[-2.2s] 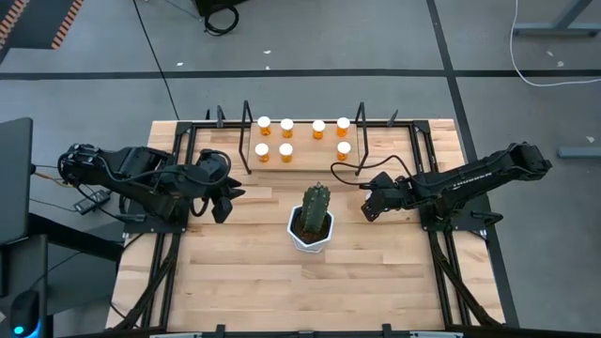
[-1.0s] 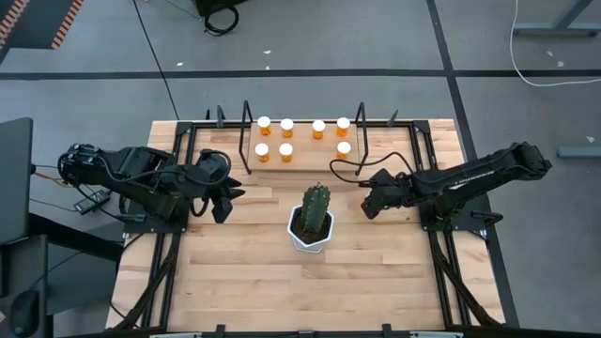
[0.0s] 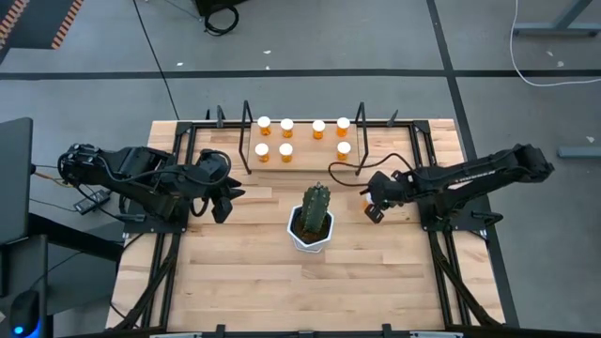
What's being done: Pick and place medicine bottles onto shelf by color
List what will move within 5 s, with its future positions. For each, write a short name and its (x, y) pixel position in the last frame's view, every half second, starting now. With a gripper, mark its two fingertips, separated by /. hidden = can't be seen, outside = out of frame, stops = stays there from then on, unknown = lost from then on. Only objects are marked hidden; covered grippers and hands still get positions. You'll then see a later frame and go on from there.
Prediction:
robot's left gripper: (242, 185)/(246, 192) (242, 185)/(246, 192) (242, 185)/(246, 192) (242, 185)/(246, 192) (242, 185)/(246, 192) (242, 185)/(246, 192) (242, 185)/(246, 192) (242, 185)/(247, 191) (249, 187)/(254, 194) (253, 189)/(259, 196) (253, 189)/(259, 196)
robot's right gripper: (372, 199)/(372, 199) (372, 198)/(372, 198) (372, 201)/(372, 201) (369, 201)/(369, 201) (367, 195)/(368, 194) (372, 198)/(383, 188) (366, 198)/(379, 186) (364, 194)/(377, 183) (371, 204)/(381, 189) (365, 208)/(375, 193) (367, 208)/(377, 193)

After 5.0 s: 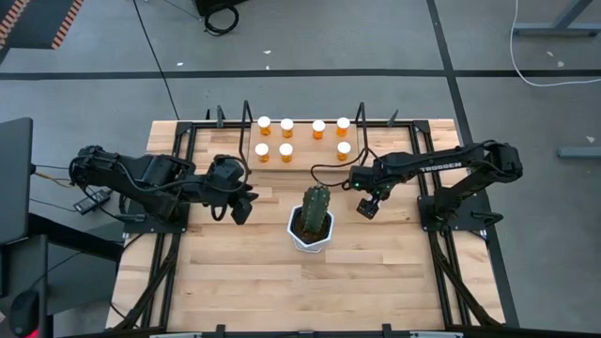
orange medicine bottle with white cap: hidden hidden (372, 206) (372, 206) (372, 206) (372, 207) hidden hidden (364, 208) (361, 205) (360, 200)
robot's right gripper: (367, 208)/(377, 193) (368, 209)/(378, 194) (371, 211)/(381, 196) (376, 208)/(382, 198) (375, 206)/(375, 206) (374, 207)/(374, 207) (373, 201)/(373, 201) (376, 207)/(376, 207) (371, 208)/(371, 208) (366, 208)/(366, 208) (361, 201)/(361, 201)

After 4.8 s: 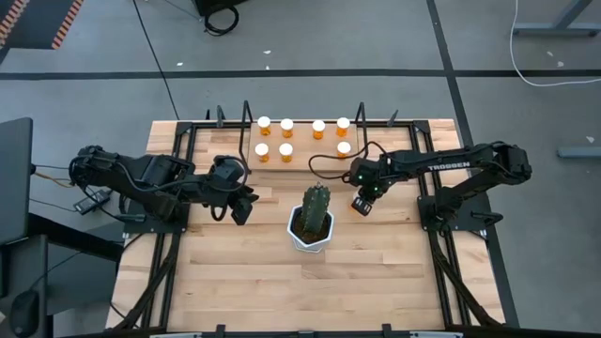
robot's right gripper: (361, 199)/(362, 199) (361, 204)/(361, 202) (359, 199)/(363, 189) (360, 198)/(362, 192) (359, 200)/(360, 197) (355, 199)/(356, 197) (353, 196)/(354, 194) (354, 204)/(355, 199) (353, 204)/(354, 187) (354, 209)/(351, 190) (355, 210)/(353, 192)

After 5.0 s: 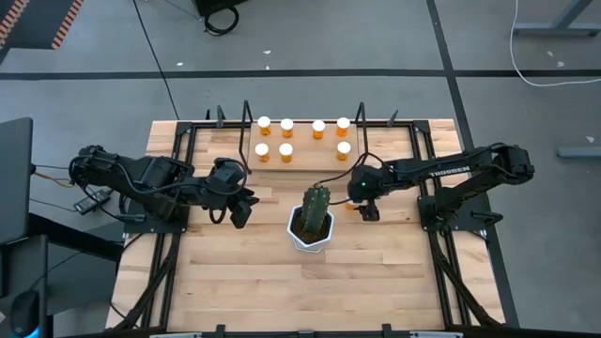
orange medicine bottle with white cap: (351, 201) (351, 201) (351, 201) (352, 202) (352, 202) (352, 201) (347, 196) (337, 181) (322, 164) (317, 157) (315, 153)
robot's right gripper: (355, 210)/(353, 192) (352, 208)/(351, 190) (352, 207)/(351, 192) (354, 208)/(353, 194) (354, 208)/(354, 194) (354, 208)/(354, 195) (350, 205)/(350, 192) (339, 189)/(341, 175) (325, 170)/(328, 157) (319, 156)/(322, 144) (316, 154)/(320, 142)

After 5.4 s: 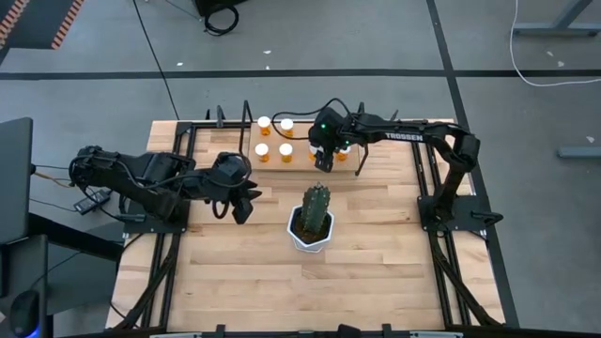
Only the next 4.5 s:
robot's left gripper: (258, 186)/(262, 194) (259, 185)/(263, 192) (259, 185)/(263, 192) (259, 185)/(263, 192) (259, 185)/(263, 193) (259, 185)/(263, 193) (259, 185)/(263, 193) (259, 179)/(263, 187) (250, 178)/(250, 178) (237, 176)/(237, 176)
robot's right gripper: (315, 156)/(319, 145) (314, 157)/(318, 145) (314, 157)/(318, 145) (315, 158)/(319, 147) (315, 158)/(319, 147) (315, 160)/(320, 146) (313, 155)/(320, 140) (327, 134)/(337, 118) (363, 142)/(364, 140) (364, 161)/(364, 161)

